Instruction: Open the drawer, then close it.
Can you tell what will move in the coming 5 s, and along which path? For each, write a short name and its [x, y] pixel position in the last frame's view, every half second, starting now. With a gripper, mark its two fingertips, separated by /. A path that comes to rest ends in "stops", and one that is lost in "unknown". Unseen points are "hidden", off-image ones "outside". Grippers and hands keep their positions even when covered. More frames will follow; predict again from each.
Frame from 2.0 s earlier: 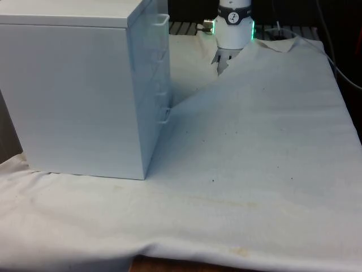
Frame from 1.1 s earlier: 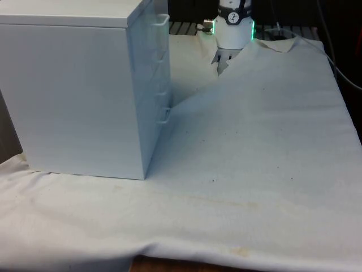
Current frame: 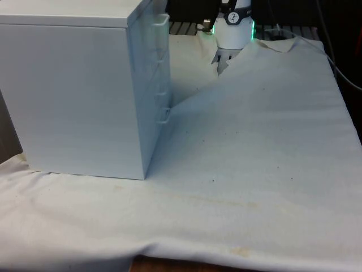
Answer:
white metal drawer: [92, 25] [92, 25] [92, 25] [96, 25] [101, 25] [113, 26] [129, 27] [145, 28] [160, 29] [174, 29] [180, 29]
black robot gripper: [211, 28]/[167, 8] [201, 32]/[159, 11] [195, 40]/[155, 16] [186, 36]/[162, 18] [177, 33]/[169, 20] [181, 33]/[180, 22] [195, 36]/[195, 26] [209, 39]/[210, 29] [223, 39]/[224, 29] [235, 38]/[236, 28] [242, 36]/[243, 26]

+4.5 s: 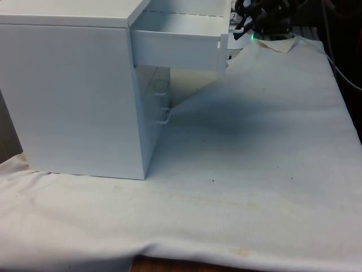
white metal drawer: [174, 29] [180, 29] [183, 30] [181, 36] [182, 44] [182, 45] [182, 45] [182, 45] [182, 45] [181, 44] [179, 43]
black robot gripper: [235, 38]/[236, 28] [242, 36]/[243, 26] [249, 38]/[243, 24] [261, 44]/[241, 17] [280, 48]/[253, 10] [289, 54]/[264, 18] [279, 57]/[262, 32] [263, 52]/[260, 44] [246, 52]/[246, 48] [235, 49]/[235, 45] [231, 47]/[231, 43]

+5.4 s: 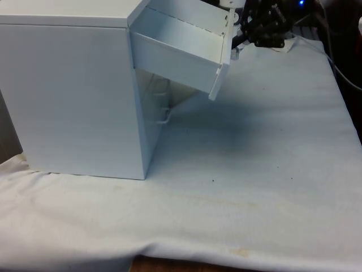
white metal drawer: [178, 42] [160, 37] [142, 32] [124, 27] [113, 26] [101, 25] [91, 25] stops
black robot gripper: [230, 45]/[230, 41] [216, 36]/[216, 32] [202, 27]/[201, 23] [188, 18]/[187, 14] [175, 16]/[175, 13] [162, 14]/[162, 11] [152, 11]/[152, 8] [158, 6]/[158, 3] [174, 8]/[174, 4] [193, 15]/[193, 11] [210, 25]/[209, 21]

